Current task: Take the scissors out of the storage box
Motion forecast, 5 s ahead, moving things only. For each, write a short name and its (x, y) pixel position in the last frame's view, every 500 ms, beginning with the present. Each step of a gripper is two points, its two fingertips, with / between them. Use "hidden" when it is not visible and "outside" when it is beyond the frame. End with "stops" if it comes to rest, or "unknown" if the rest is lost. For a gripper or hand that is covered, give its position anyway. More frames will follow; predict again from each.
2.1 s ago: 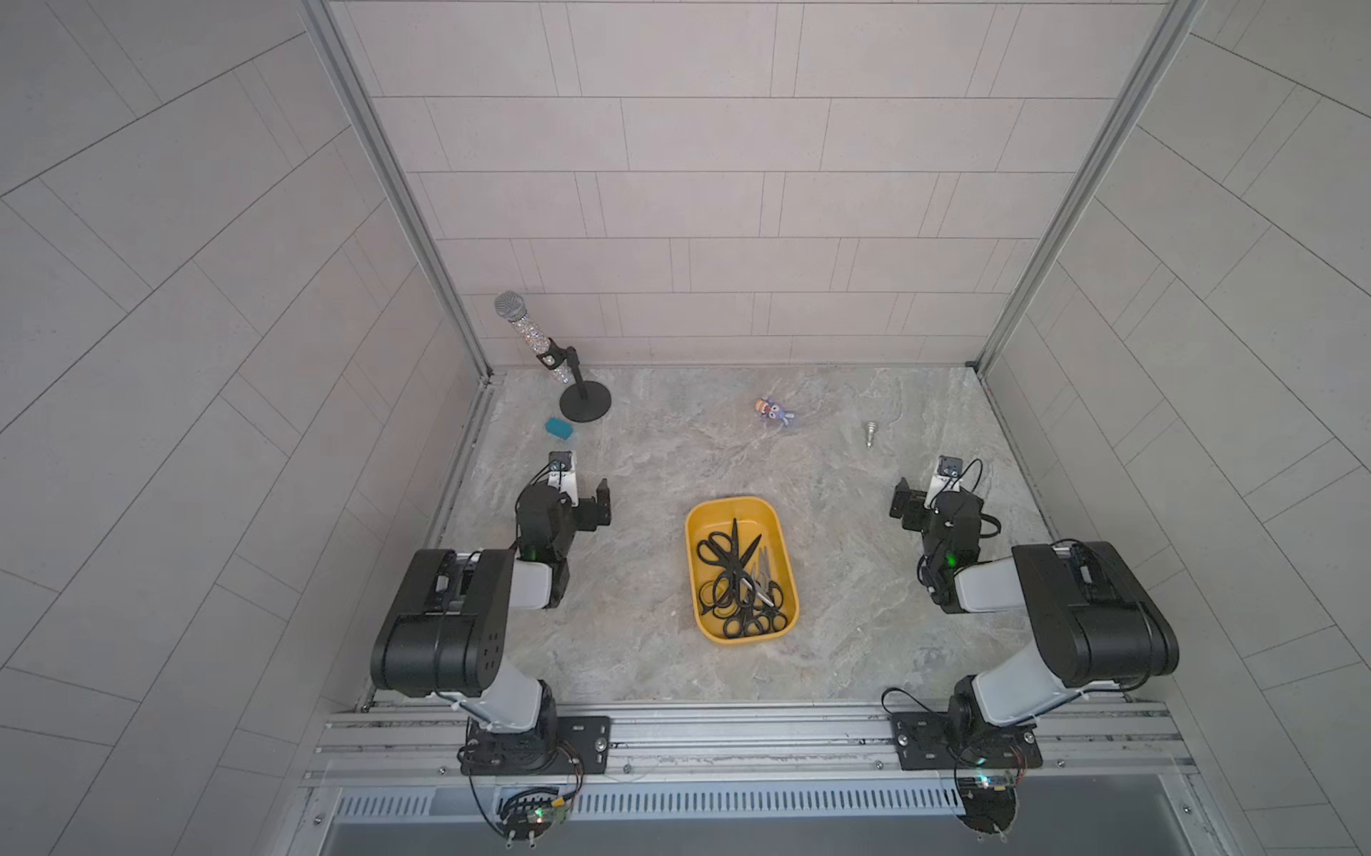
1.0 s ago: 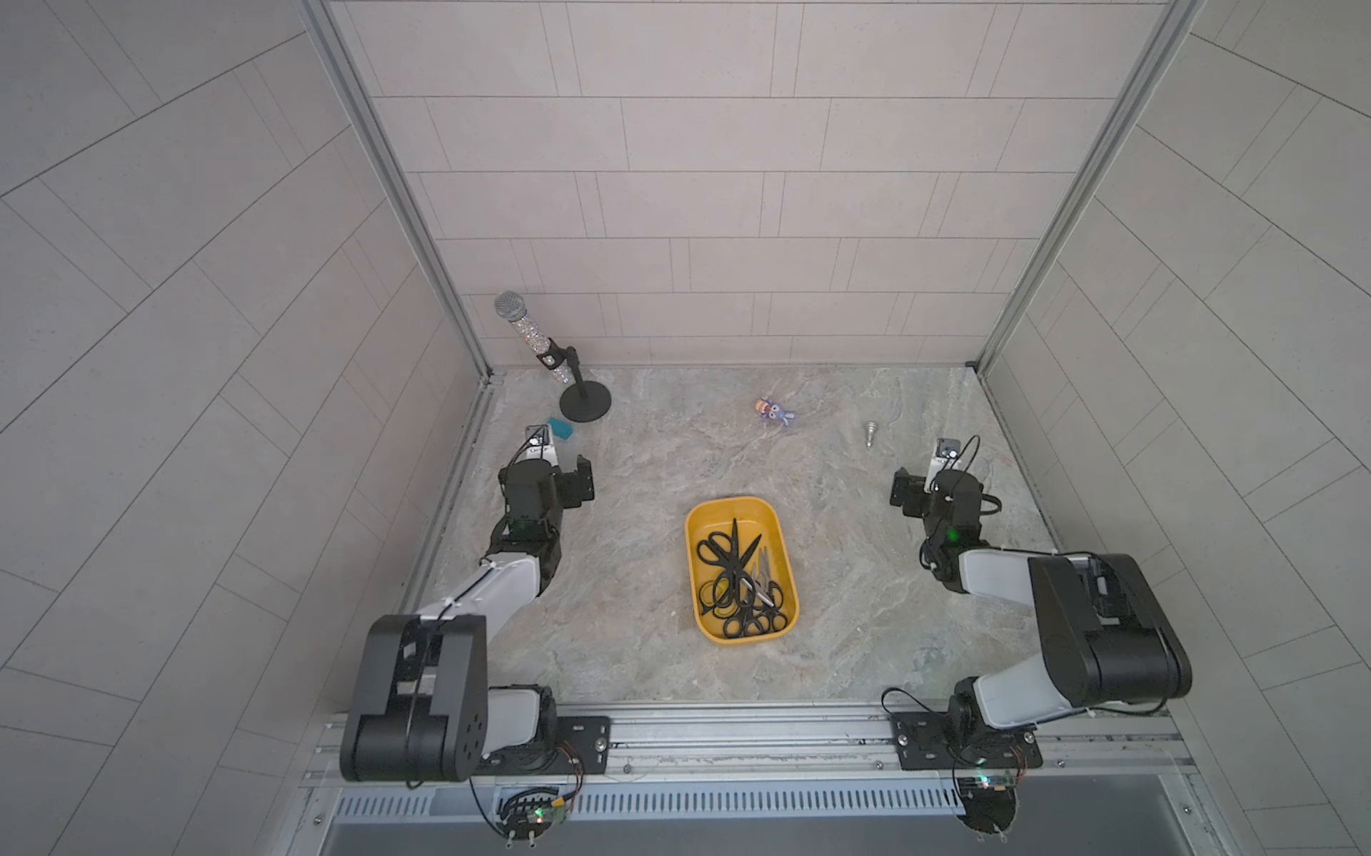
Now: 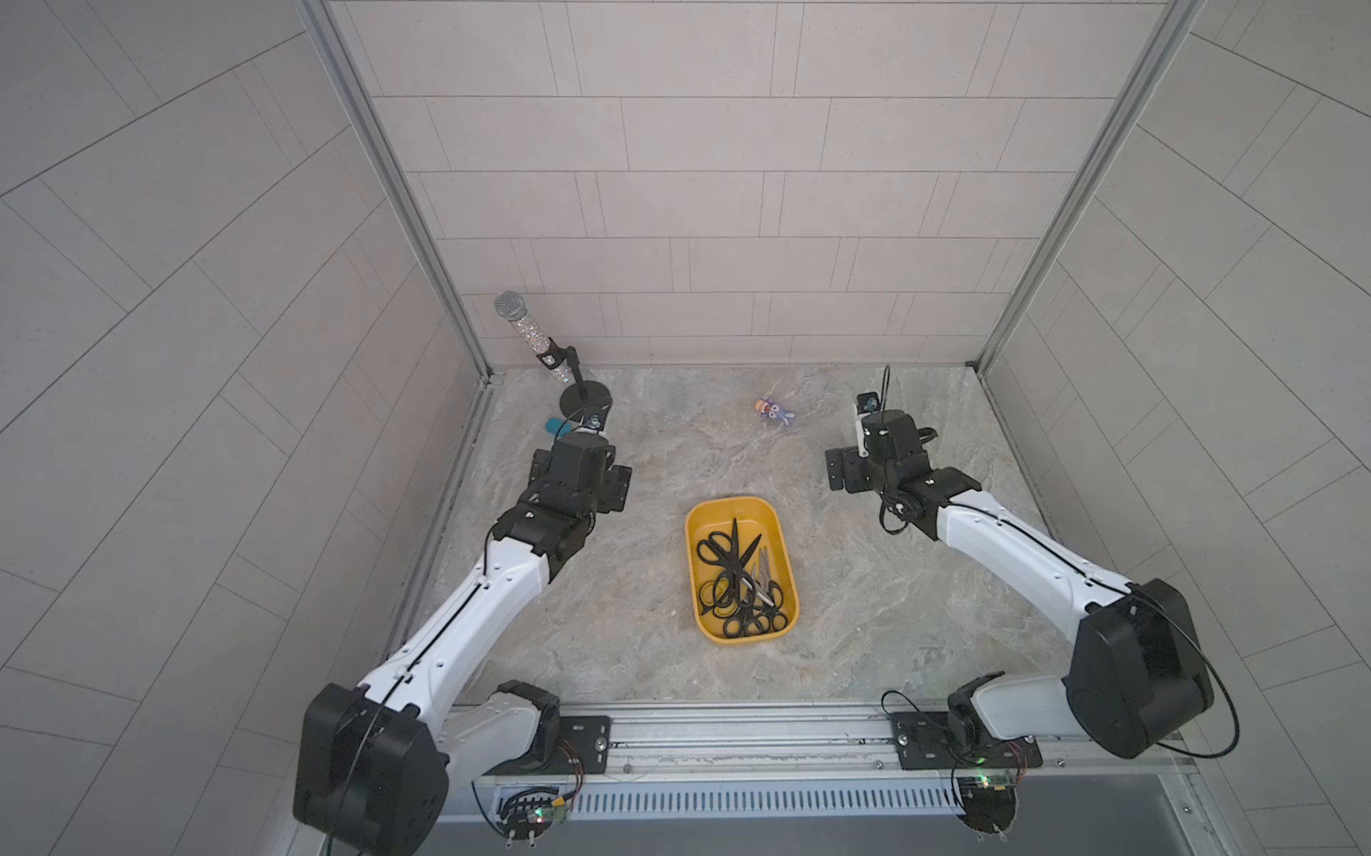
yellow storage box: (741, 569) (741, 569) (741, 569) (741, 569) (742, 569) (745, 536) (742, 485) (739, 464) stops
all-black scissors: (737, 565) (737, 565) (737, 565) (737, 565) (737, 565) (738, 534) (736, 486) (734, 468) stops
black-handled scissors with silver blades: (730, 561) (730, 561) (730, 561) (730, 561) (733, 559) (735, 527) (732, 480) (730, 460) stops
large black scissors: (730, 576) (730, 576) (730, 576) (730, 576) (732, 576) (734, 543) (732, 494) (730, 473) stops
small silver-bladed scissors: (767, 584) (767, 584) (767, 584) (767, 584) (767, 584) (767, 548) (762, 496) (758, 475) stops
small black-handled scissors: (750, 618) (750, 618) (750, 618) (750, 618) (749, 618) (752, 580) (749, 523) (743, 499) stops
left gripper: (613, 475)/(628, 477) (659, 523)/(672, 525) (682, 538)/(695, 539) (688, 541)/(702, 541) (692, 539)/(705, 539) (696, 508)/(707, 507) (695, 460)/(706, 458) (690, 435)/(703, 435) (662, 447)/(679, 446) (623, 468)/(642, 466) (621, 473)/(641, 471)
right gripper: (829, 460)/(842, 456) (815, 474)/(828, 470) (806, 489)/(819, 485) (804, 484)/(817, 480) (806, 479)/(819, 475) (794, 481)/(807, 475) (776, 473)/(788, 467) (753, 459)/(765, 455) (730, 456)/(744, 457) (717, 461)/(732, 466) (714, 467)/(731, 472)

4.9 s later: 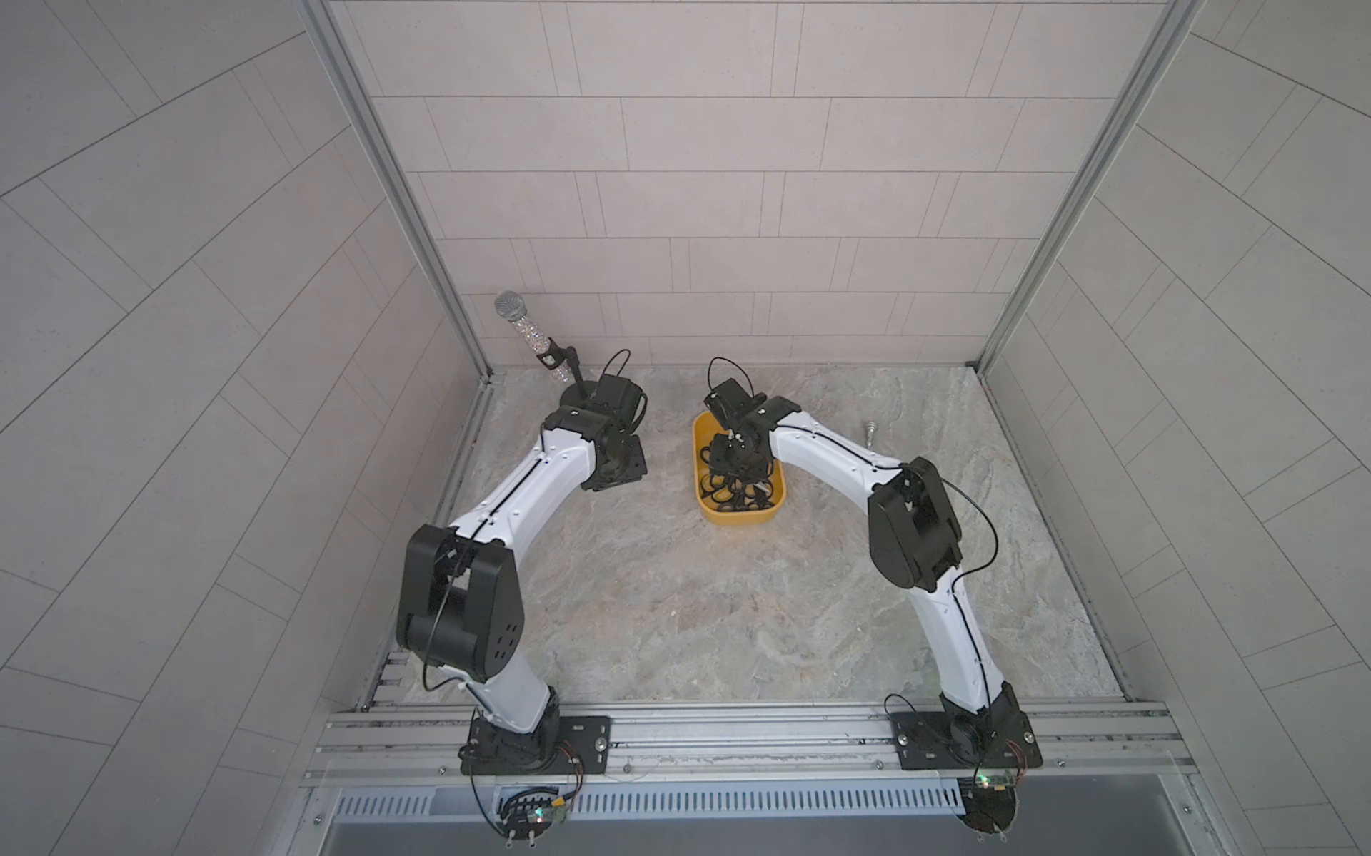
all-black scissors: (735, 469) (735, 469) (735, 469) (737, 469) (742, 469) (746, 470) (750, 471) (751, 471) (762, 469) (803, 469) (833, 511)
right gripper: (713, 467)/(730, 471) (716, 471)/(733, 475) (718, 472)/(733, 477) (723, 472)/(735, 476) (730, 471)/(740, 473) (736, 472)/(747, 473) (741, 473)/(752, 473) (742, 473)/(753, 473) (753, 471)/(764, 471) (794, 473)/(805, 473) (824, 515)/(835, 515)

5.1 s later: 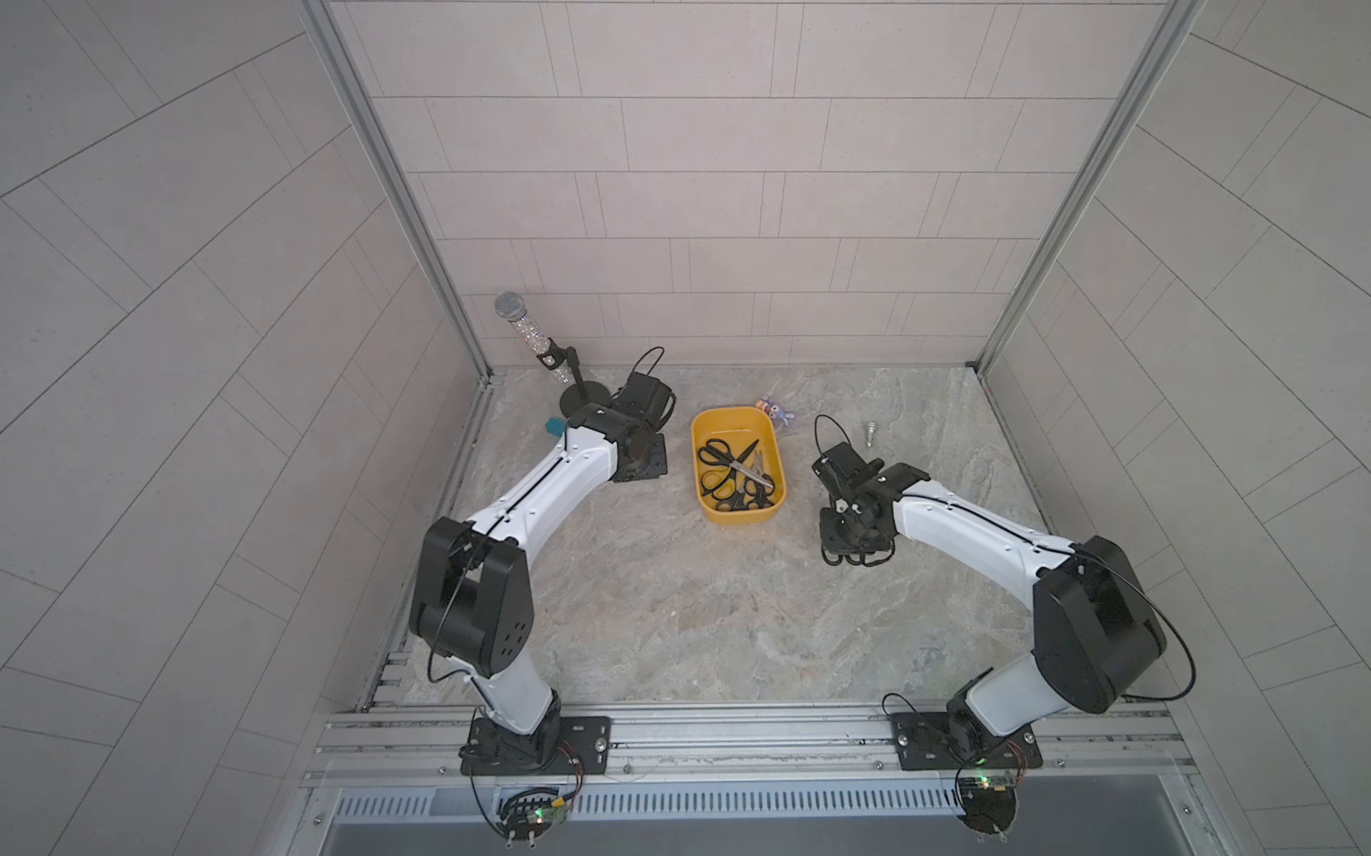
all-black scissors: (840, 526) (838, 550) (834, 560) stops
left gripper: (643, 471)/(662, 469) (644, 469)/(663, 467) (643, 467)/(662, 464) (643, 467)/(662, 464) (653, 464)/(671, 462) (687, 459)/(701, 454) (706, 463)/(721, 457) (714, 471)/(729, 465) (722, 475)/(737, 469) stops
right gripper: (831, 531)/(842, 531) (829, 554)/(840, 554) (826, 564)/(838, 564) (822, 559)/(839, 559) (813, 523)/(830, 523) (796, 486)/(812, 487) (807, 486)/(822, 489) (810, 490)/(825, 494) (814, 492)/(829, 496) stops

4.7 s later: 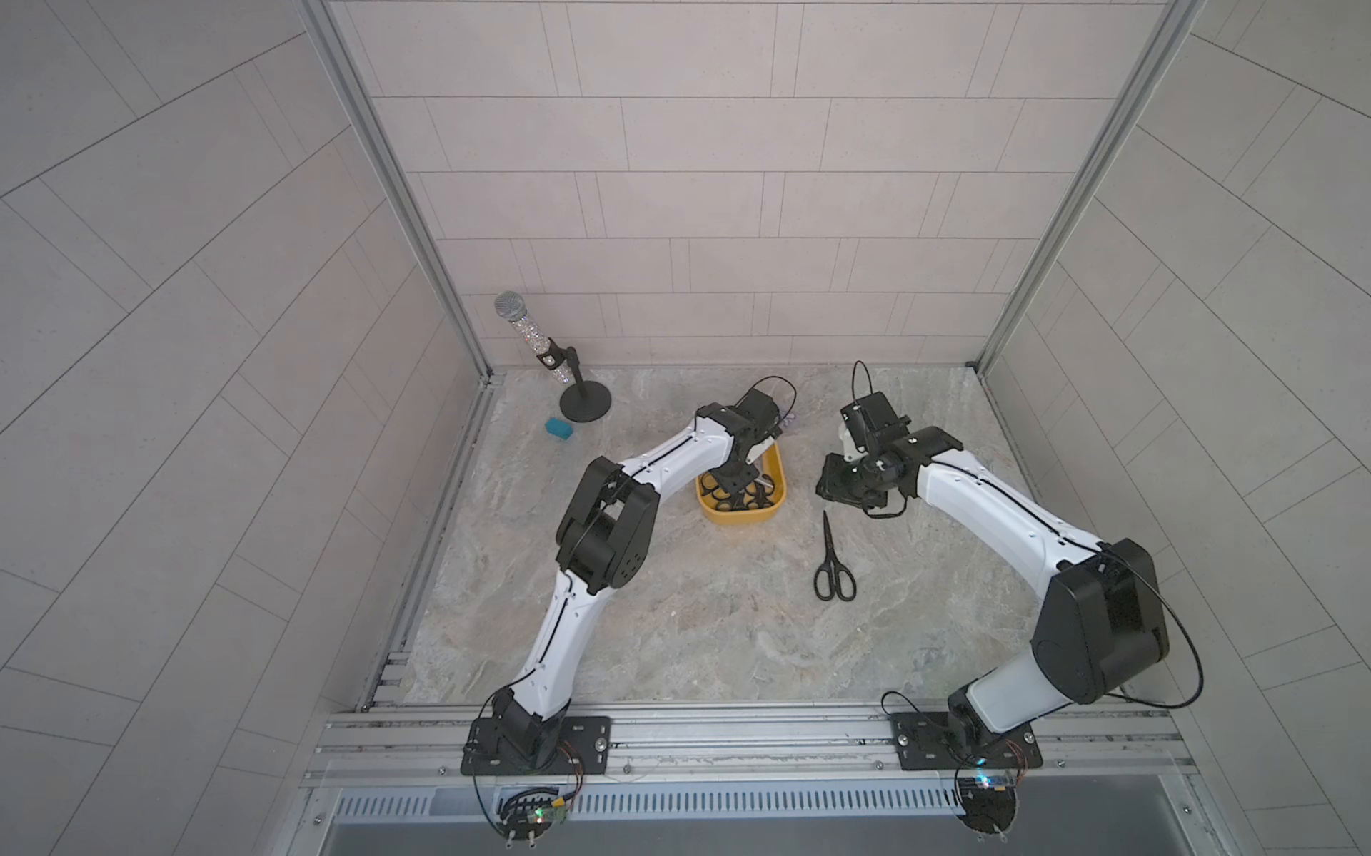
black-handled scissors with silver blades: (730, 460) (730, 460) (730, 460) (735, 460) (733, 460) (735, 460) (741, 460) (733, 460) (722, 451) (707, 439) (695, 439)
large black scissors: (730, 473) (730, 473) (730, 473) (730, 473) (730, 473) (739, 472) (758, 469) (749, 469) (741, 470) stops
small black-handled scissors: (743, 499) (743, 499) (743, 499) (743, 499) (743, 499) (757, 495) (786, 488) stops
left gripper: (728, 481)/(743, 475) (733, 475)/(750, 471) (734, 480)/(751, 476) (733, 467)/(750, 464) (731, 471)/(747, 469) (733, 471)/(747, 469) (739, 467)/(750, 464) (730, 467)/(741, 464) (719, 456)/(730, 454) (706, 443)/(717, 442) (694, 442)/(705, 442)
right gripper: (820, 486)/(835, 490) (820, 486)/(835, 490) (825, 489)/(840, 493) (827, 492)/(842, 496) (826, 492)/(841, 496) (824, 493)/(839, 497) (823, 494)/(838, 499) (820, 492)/(835, 496) (816, 484)/(831, 489) (806, 461)/(819, 470) (794, 457)/(805, 468)

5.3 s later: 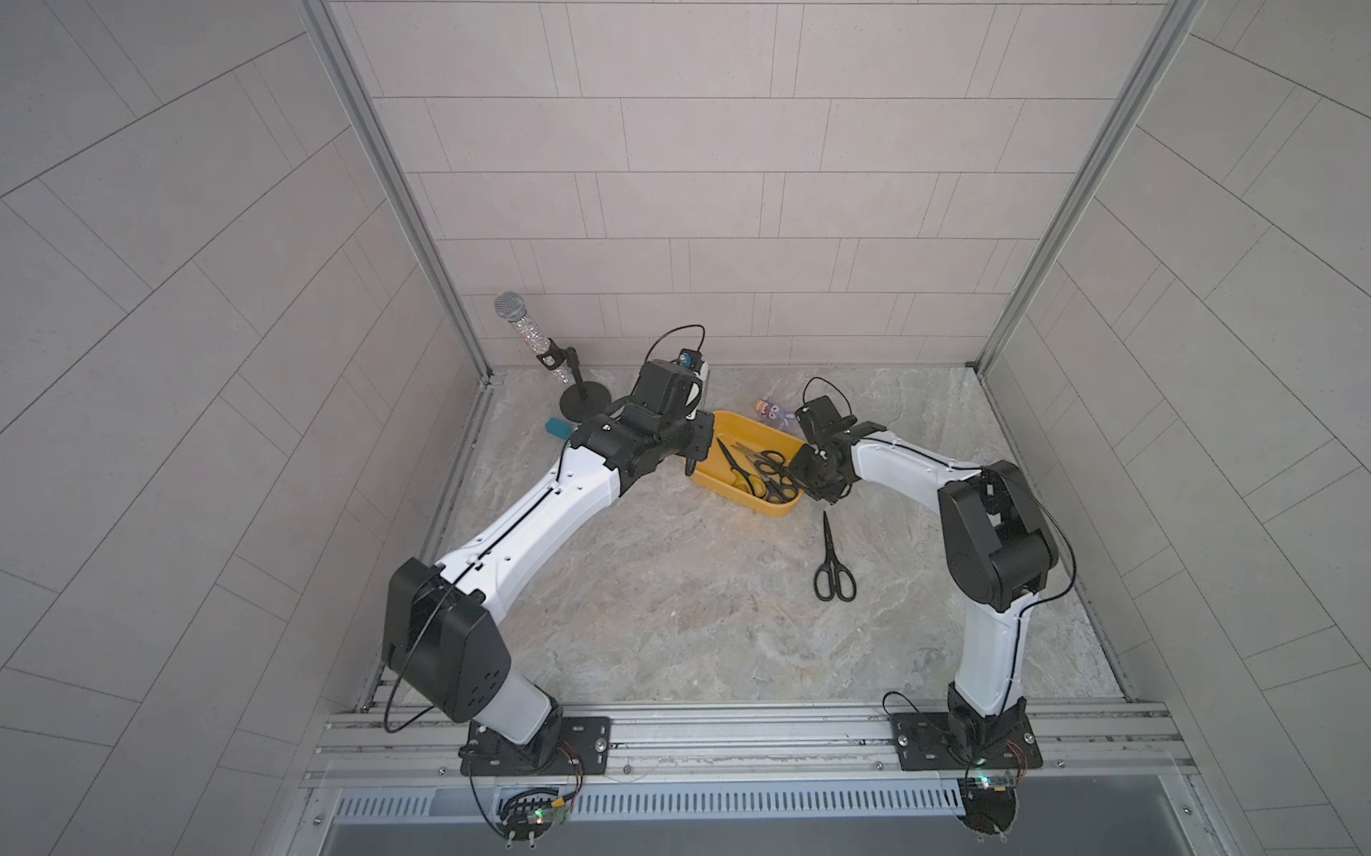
yellow storage box: (745, 462) (733, 449) (722, 441) (733, 455) (725, 450) stops
black-handled scissors with silver blades: (692, 445) (681, 452) (664, 443) (659, 450) (656, 453) (655, 450) (674, 454) (756, 517) (780, 556) stops
large black scissors: (737, 469) (730, 454) (726, 452) (730, 465) (720, 460) (717, 456) stops
small black-handled scissors: (778, 484) (756, 484) (743, 475) (741, 490) (731, 484) (730, 480) stops
left gripper: (690, 447)/(700, 447) (679, 449)/(690, 449) (662, 441)/(673, 441) (657, 448)/(665, 448) (654, 451)/(662, 451) (652, 447)/(660, 447) (669, 449)/(678, 448) (750, 505)/(756, 500) (777, 547)/(784, 541) stops
right gripper: (788, 471)/(799, 481) (765, 477)/(775, 488) (743, 471)/(754, 481) (737, 484)/(748, 495) (723, 478)/(734, 488) (728, 467)/(739, 478) (757, 449)/(768, 462) (860, 447)/(871, 460) (852, 460)/(862, 473) stops

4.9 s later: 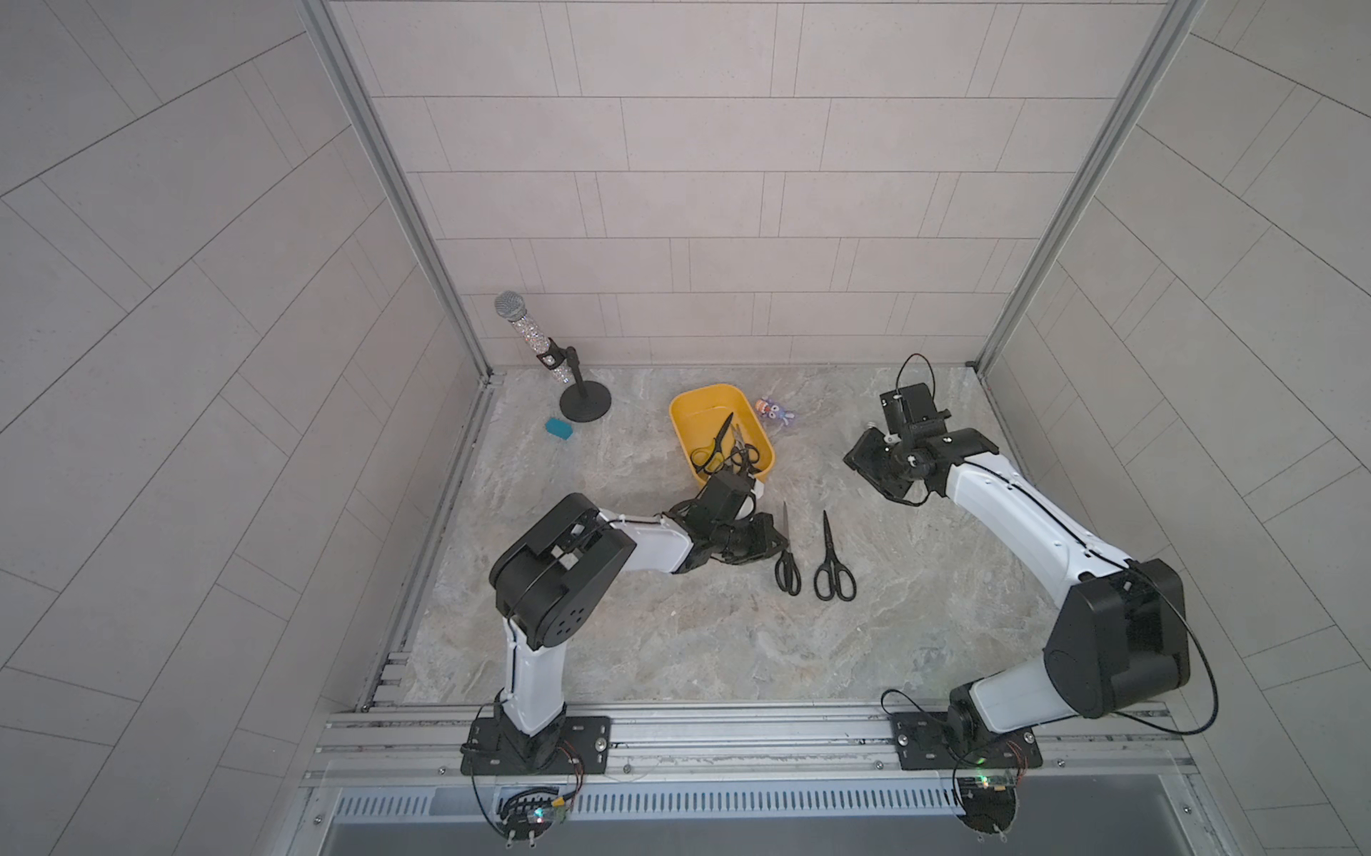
left gripper: (780, 548)/(786, 541) (778, 556)/(782, 541) (763, 556)/(767, 541) (698, 483)/(708, 474) (690, 462)/(702, 458) (690, 458)/(700, 454) (687, 460)/(700, 456) (680, 462)/(696, 457) (650, 450)/(668, 444) (639, 457)/(658, 450) (636, 462)/(655, 456)
right gripper: (846, 458)/(857, 471) (844, 458)/(855, 471) (842, 458)/(853, 471) (803, 440)/(815, 449) (773, 430)/(786, 437) (769, 430)/(783, 436) (745, 429)/(760, 433) (731, 443)/(747, 445) (726, 450)/(743, 452) (731, 457)/(747, 459) (735, 460)/(750, 462)

